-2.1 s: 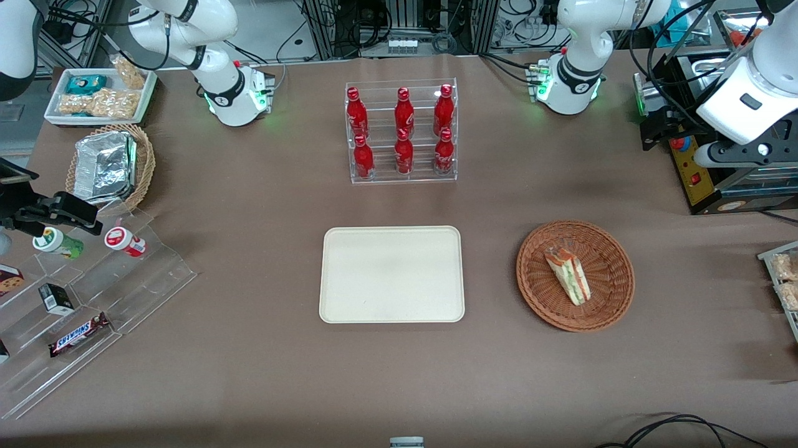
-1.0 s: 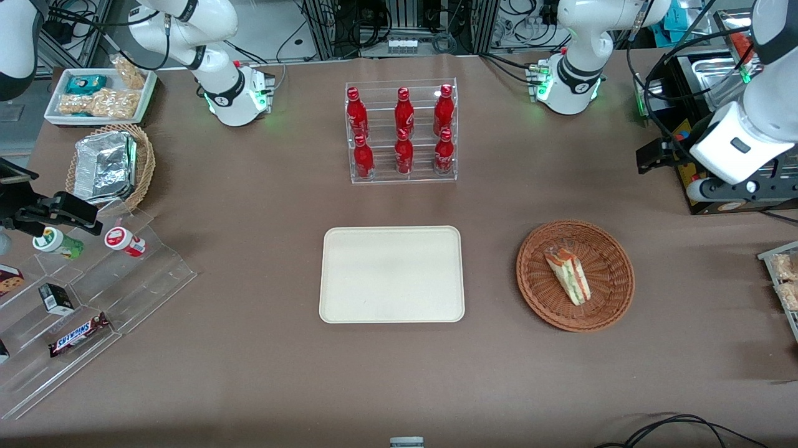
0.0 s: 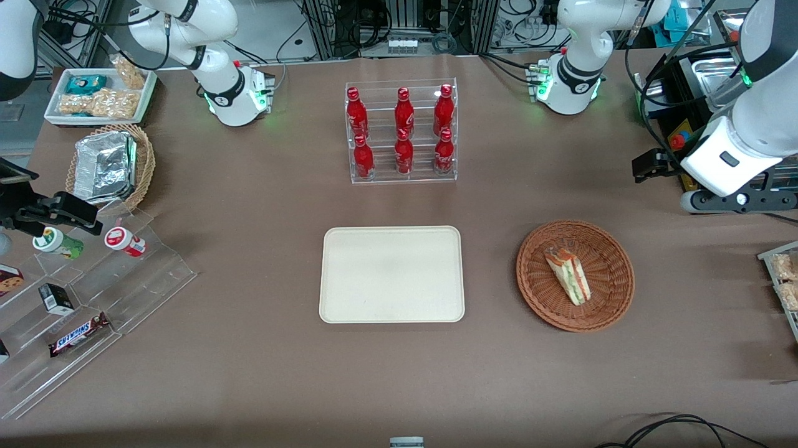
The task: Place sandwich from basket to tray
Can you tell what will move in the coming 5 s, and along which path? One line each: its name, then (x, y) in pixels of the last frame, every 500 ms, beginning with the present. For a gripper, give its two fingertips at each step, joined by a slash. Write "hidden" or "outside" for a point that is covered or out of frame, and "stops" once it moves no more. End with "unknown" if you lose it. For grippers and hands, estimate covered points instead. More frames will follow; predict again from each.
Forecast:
wrapped triangular sandwich: (569, 275) (569, 275) (569, 275) (569, 275) (569, 275) (569, 275) (569, 275) (569, 275) (569, 275) hidden (541, 270)
gripper: (639, 178)/(691, 178) (634, 178)/(686, 177) (626, 183)/(676, 180) (600, 182)/(649, 179) (532, 214)/(577, 211) (519, 251)/(558, 237) (544, 280)/(577, 263) (553, 280)/(584, 262) (557, 277)/(587, 260) (565, 283)/(575, 275) (535, 257)/(541, 254)

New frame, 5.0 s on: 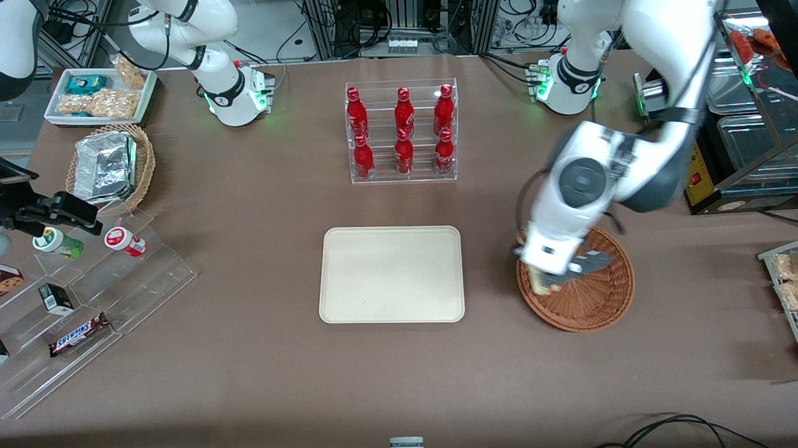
wrapped triangular sandwich: (541, 270) (494, 273) (448, 276) (403, 279) stops
gripper: (534, 256)/(539, 254) (439, 247)/(445, 247) (396, 261)/(404, 261) (398, 270)/(407, 269) (396, 277)/(407, 275) (393, 275)/(403, 273) (382, 275)/(412, 270) (430, 236)/(471, 223) (587, 173)/(637, 166) (622, 167)/(671, 159) (657, 142)/(711, 138)

